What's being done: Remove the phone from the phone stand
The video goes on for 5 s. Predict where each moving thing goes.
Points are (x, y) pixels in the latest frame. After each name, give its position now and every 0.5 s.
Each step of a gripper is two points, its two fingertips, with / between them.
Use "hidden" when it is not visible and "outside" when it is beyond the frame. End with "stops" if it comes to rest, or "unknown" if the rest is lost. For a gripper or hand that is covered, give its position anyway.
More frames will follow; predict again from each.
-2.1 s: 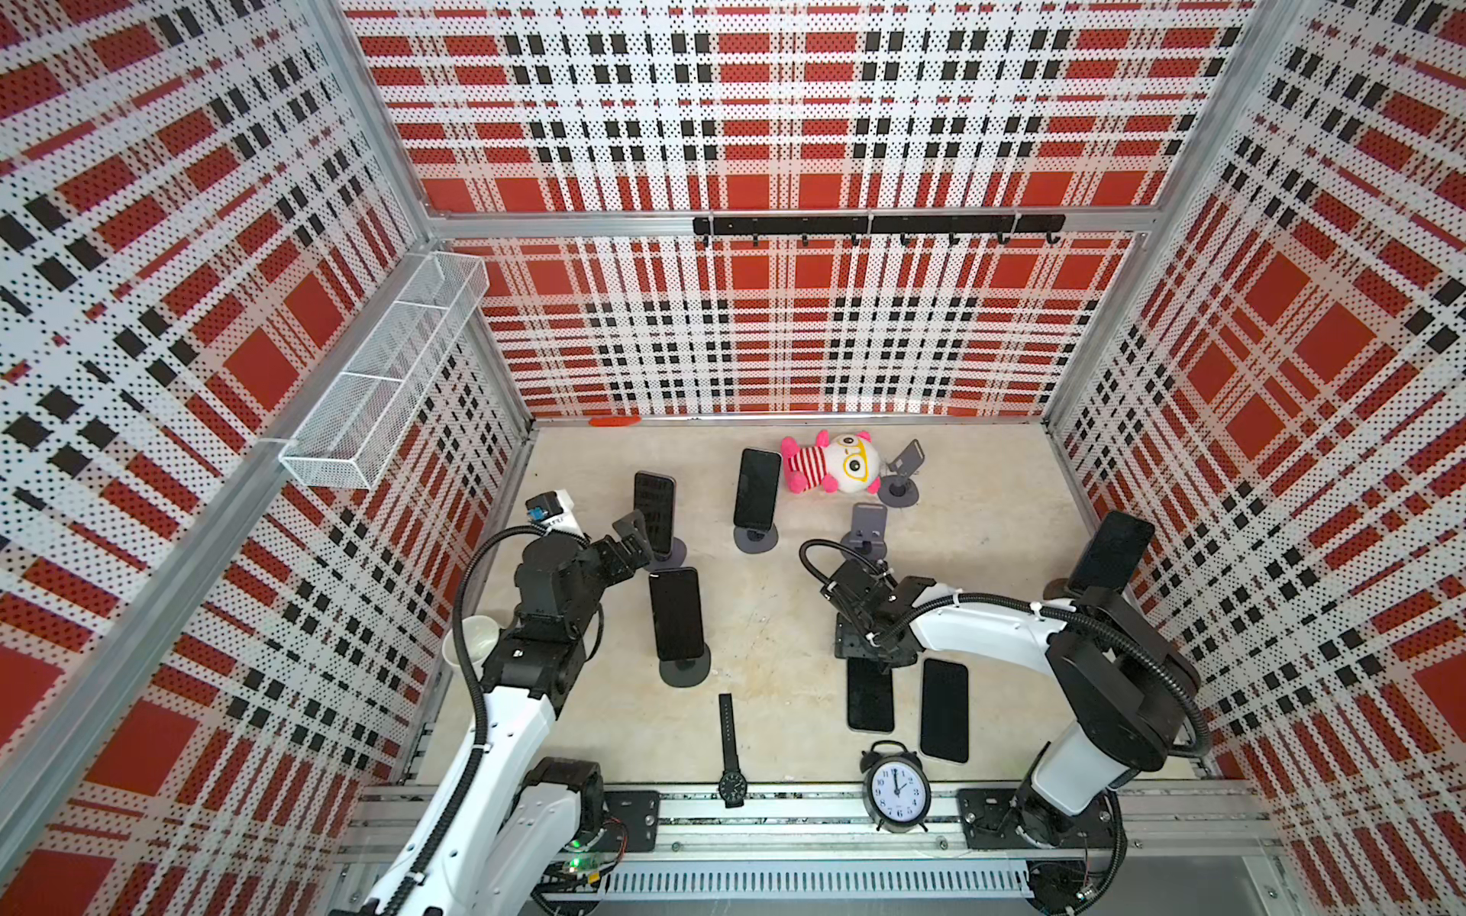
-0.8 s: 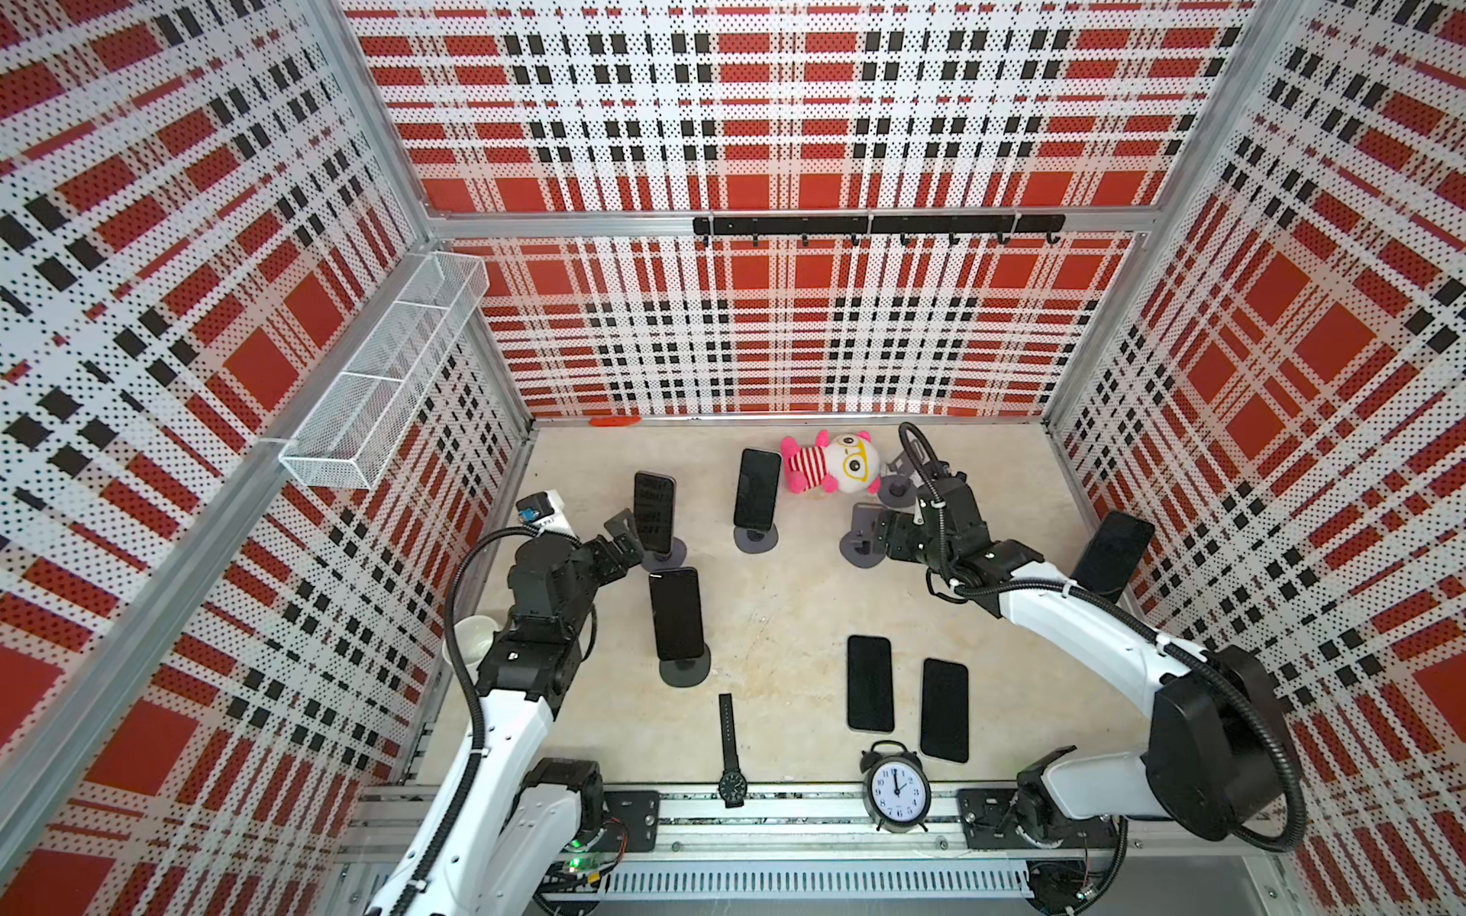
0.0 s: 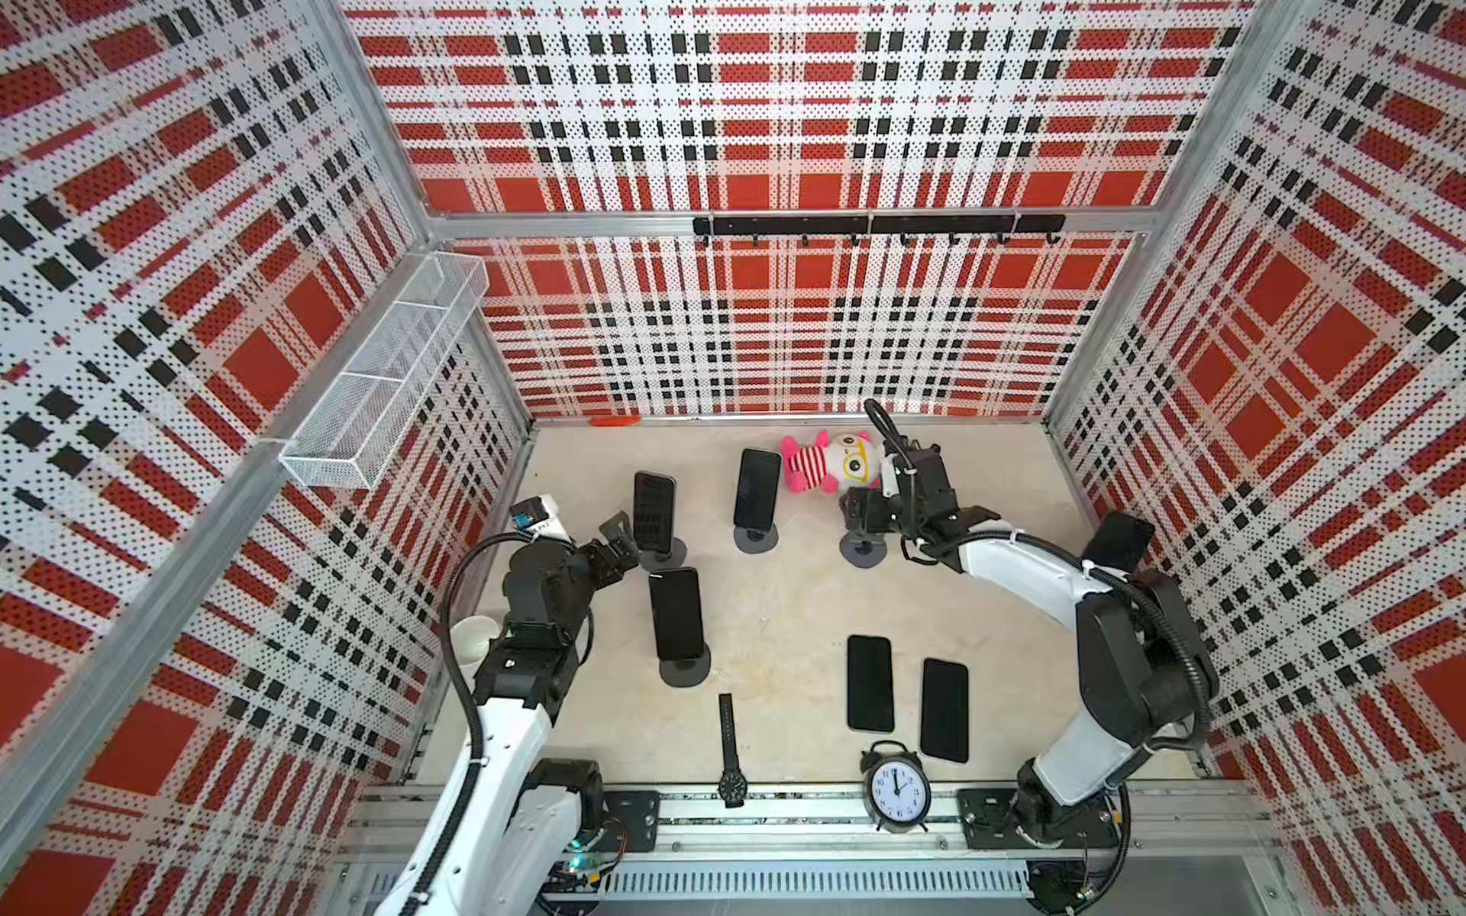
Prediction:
grey phone stand: (864, 534) (864, 534) (864, 532) (876, 516) (896, 520) stops
robot's left gripper: (572, 540)/(625, 516) (575, 540)/(626, 516) (575, 539)/(627, 515) (575, 539)/(626, 515) (575, 539)/(626, 515) (574, 539)/(626, 515) (571, 545)/(625, 521) (589, 553)/(643, 529) (630, 548)/(692, 534) (640, 566)/(703, 555) (642, 570)/(706, 560)
robot's right gripper: (842, 501)/(888, 501) (852, 513)/(895, 516) (853, 510)/(886, 514) (873, 491)/(904, 496) (887, 495)/(920, 500) (882, 494)/(928, 500) (897, 483)/(950, 490) (863, 482)/(915, 485) (941, 494)/(1003, 507) (964, 506)/(1023, 525) (963, 507)/(1023, 525)

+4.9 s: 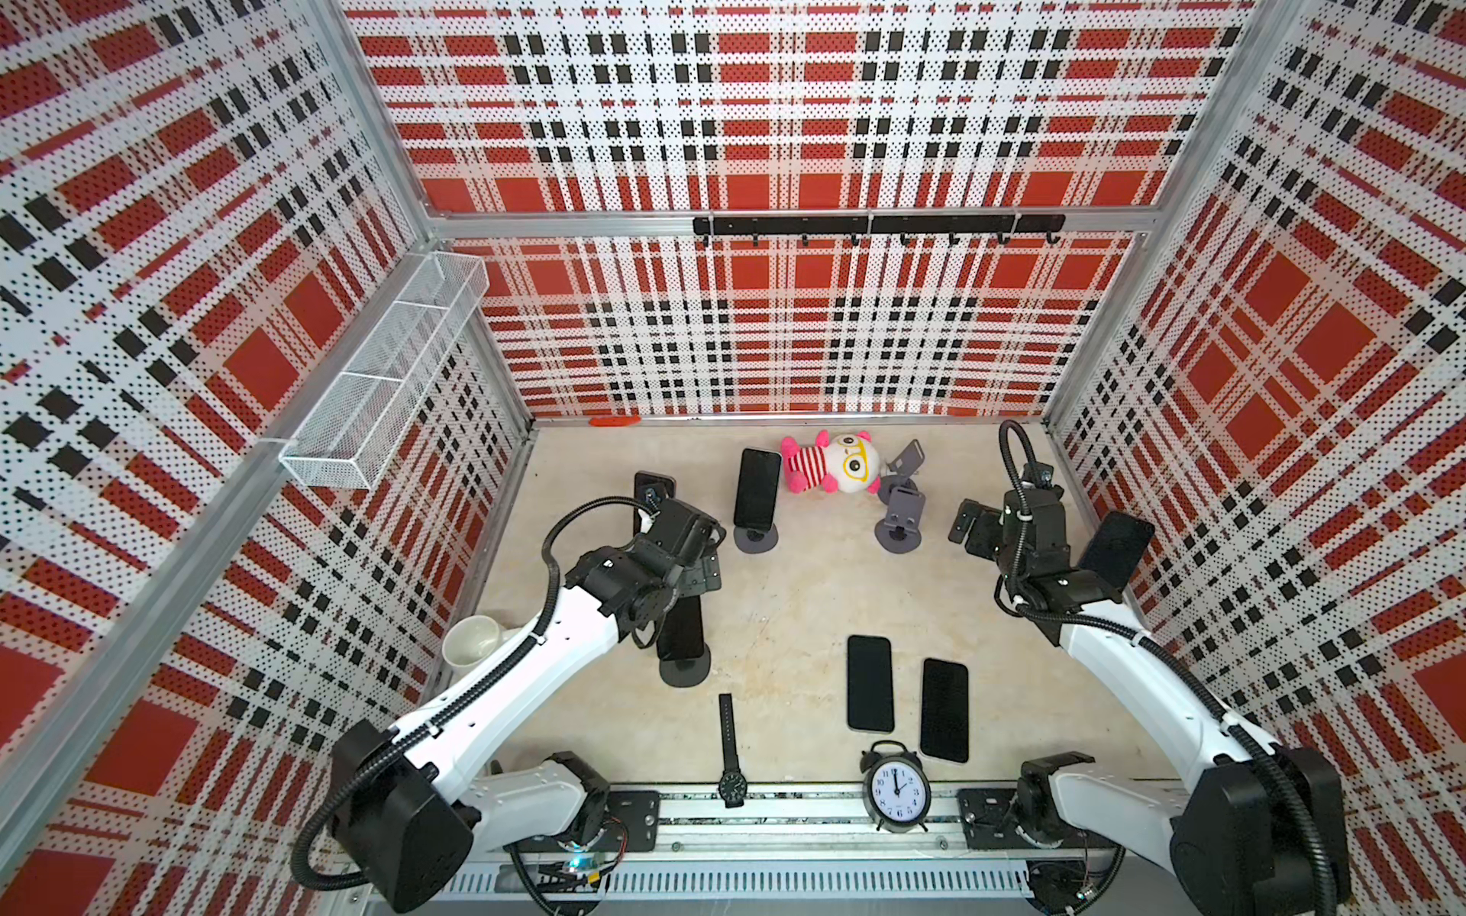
black phone: (676, 614) (676, 614) (676, 614) (676, 614) (675, 613) (674, 605) (685, 588) (722, 595) (779, 639) (797, 666) (797, 687)
robot's left gripper: (642, 569)/(705, 559) (642, 579)/(704, 570) (646, 588)/(703, 580) (649, 588)/(701, 581) (649, 586)/(697, 581) (646, 582)/(695, 577) (651, 561)/(700, 555) (698, 554)/(745, 552) (766, 605)/(811, 609) (780, 631)/(824, 636) (782, 648)/(826, 651)
robot's right gripper: (963, 507)/(1023, 525) (964, 509)/(1023, 528) (963, 511)/(1023, 530) (960, 511)/(1020, 529) (963, 511)/(1023, 529) (970, 506)/(1031, 525) (979, 502)/(1041, 523) (994, 502)/(1057, 526) (1002, 502)/(1066, 528) stops

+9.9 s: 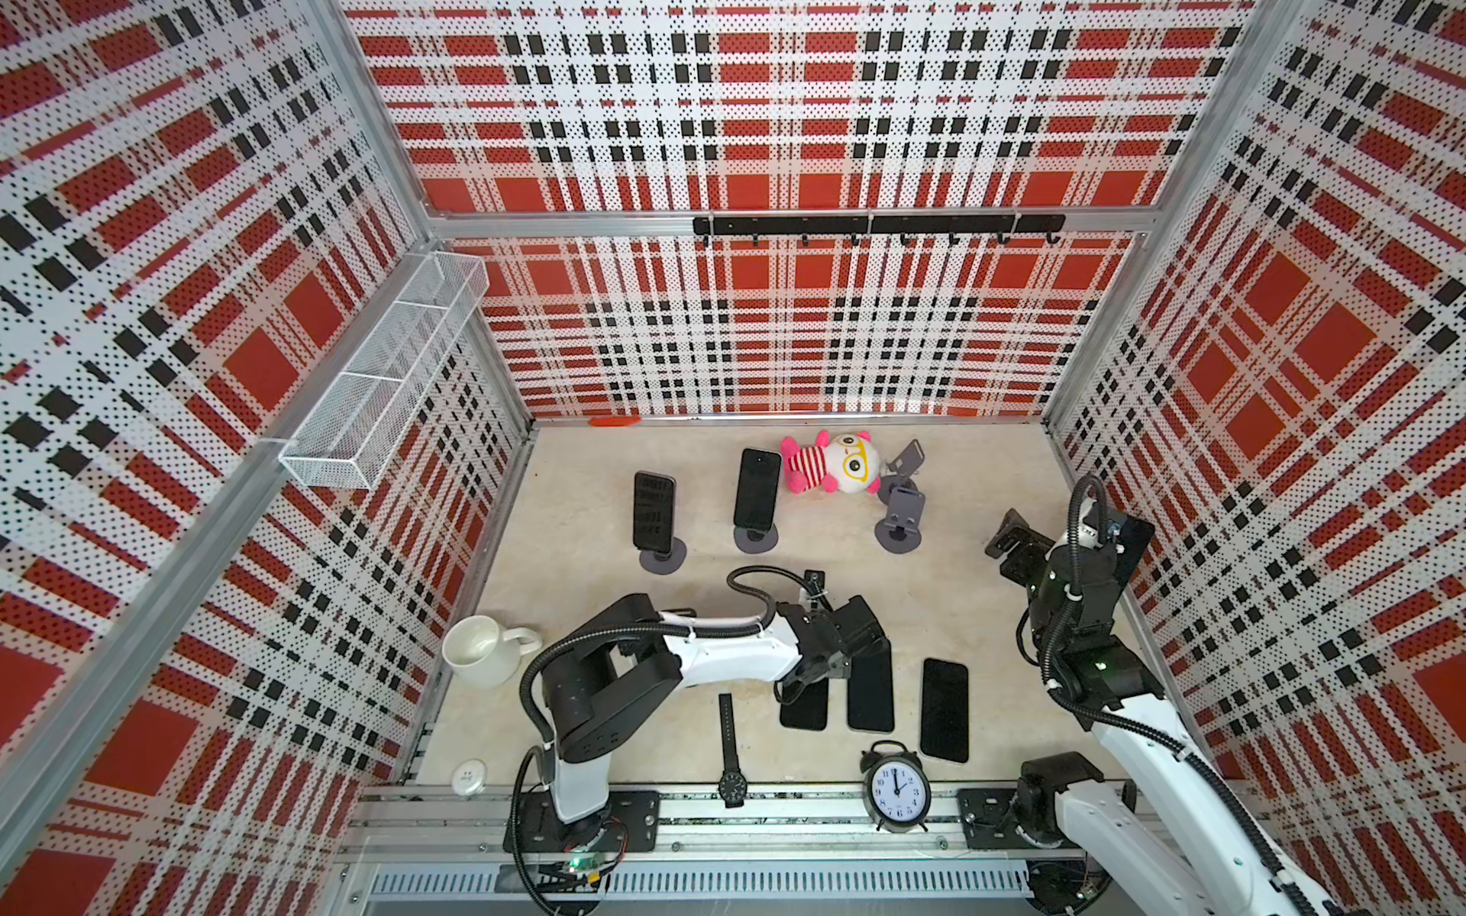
robot's left gripper: (784, 644)/(833, 648) (770, 535)/(825, 530) (725, 534)/(779, 528) (755, 564)/(815, 574) (777, 593)/(834, 613) (777, 595)/(833, 615) (773, 594)/(830, 613) stops
robot's right gripper: (1012, 512)/(1071, 543) (989, 514)/(1048, 539) (1001, 495)/(1063, 523) (1089, 483)/(1153, 524) (1109, 472)/(1177, 506) (1100, 495)/(1171, 520) (1091, 511)/(1159, 532) (1095, 516)/(1162, 539) (1102, 516)/(1158, 536) stops

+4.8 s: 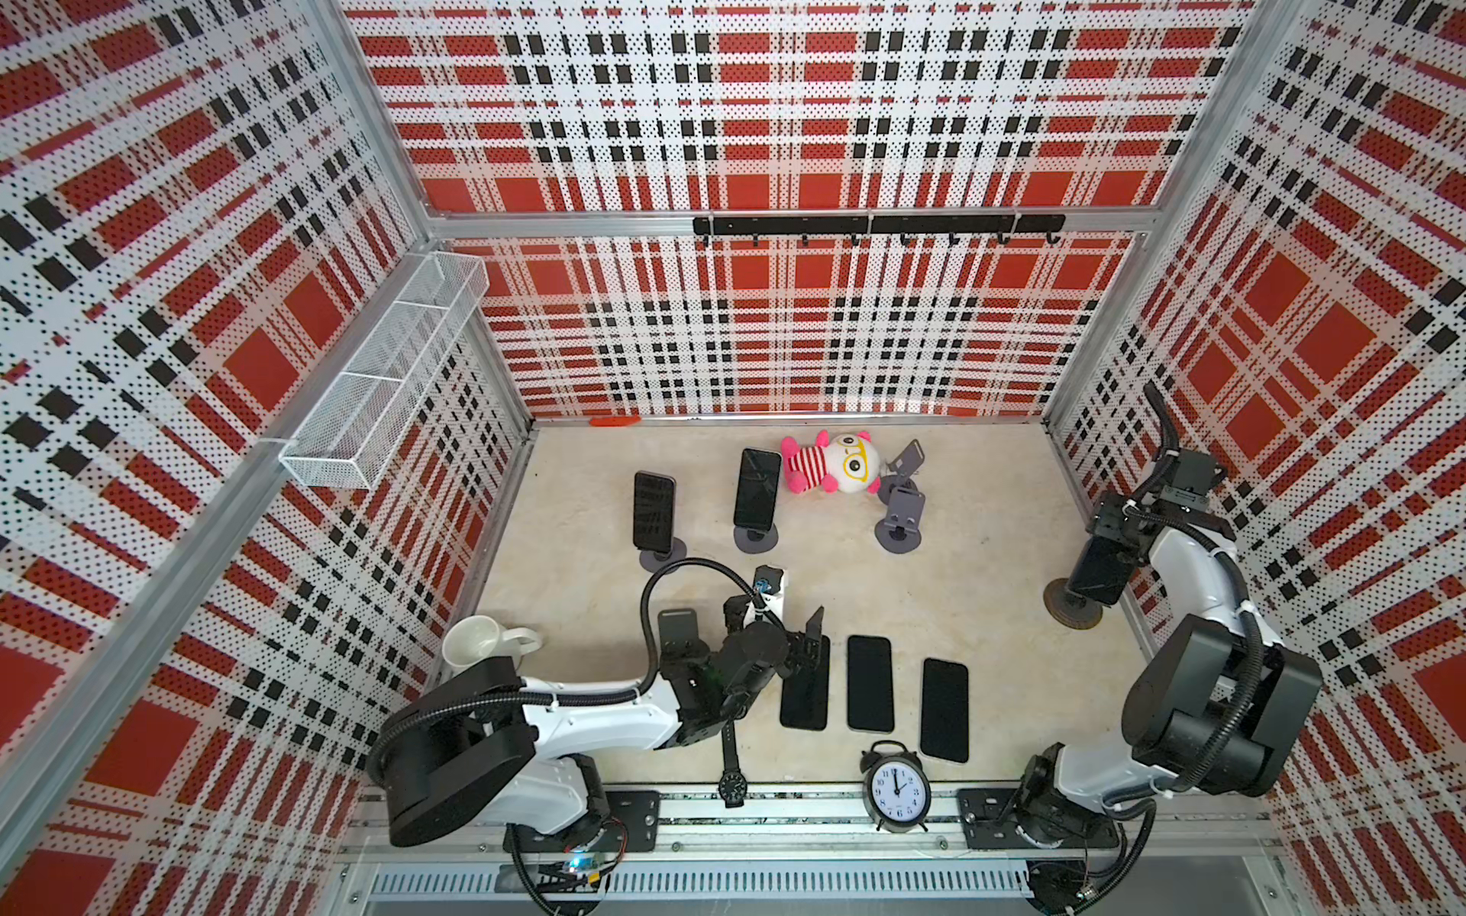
black phone: (1111, 556) (1111, 554) (1113, 545) (1111, 539) (1108, 547) (1105, 559) (1104, 566) (1105, 567) (1093, 572) (1050, 580) (1010, 589)
robot's right gripper: (1101, 514)/(1150, 531) (1104, 515)/(1155, 532) (1111, 509)/(1163, 527) (1108, 501)/(1160, 518) (1103, 513)/(1156, 530) (1098, 525)/(1151, 542) (1096, 534)/(1148, 552) (1098, 534)/(1150, 551) (1091, 539)/(1142, 557) (1039, 548)/(1088, 560) (990, 560)/(1036, 562)

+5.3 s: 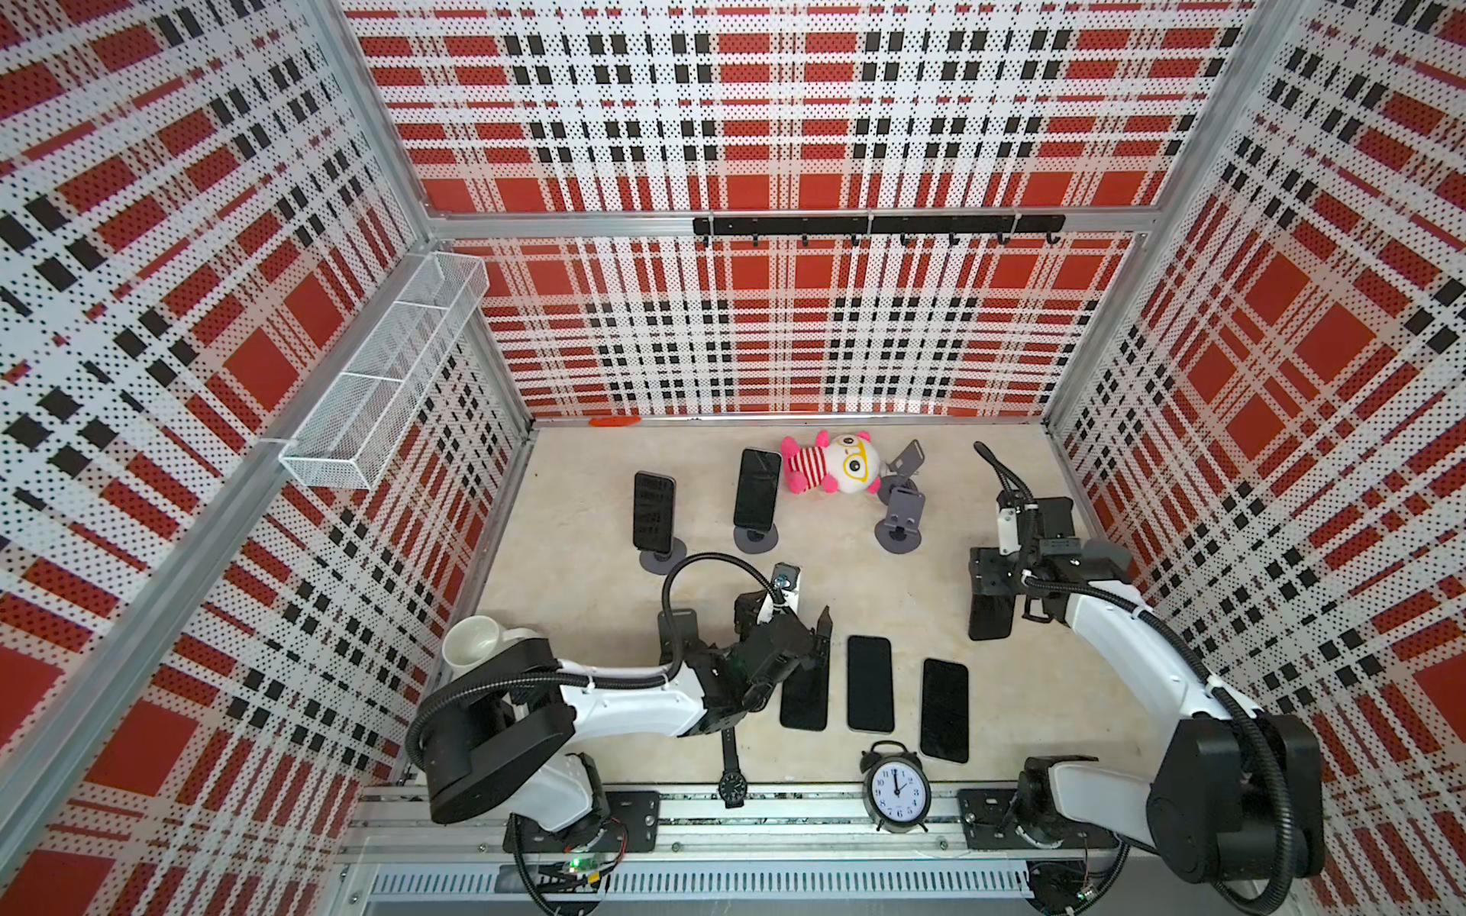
robot's left gripper: (769, 593)/(827, 611) (768, 592)/(826, 609) (769, 591)/(826, 608) (769, 592)/(826, 610) (769, 592)/(826, 610) (769, 595)/(825, 613) (769, 595)/(825, 613) (768, 597)/(825, 614) (779, 578)/(838, 596) (755, 512)/(819, 520) (694, 480)/(755, 476)
robot's right gripper: (970, 567)/(1014, 566) (946, 579)/(987, 575) (940, 582)/(980, 578) (938, 583)/(977, 579) (938, 581)/(976, 576) (938, 579)/(977, 575) (934, 573)/(975, 568) (935, 573)/(977, 568) (936, 565)/(982, 562) (937, 510)/(988, 510) (887, 512)/(943, 501)

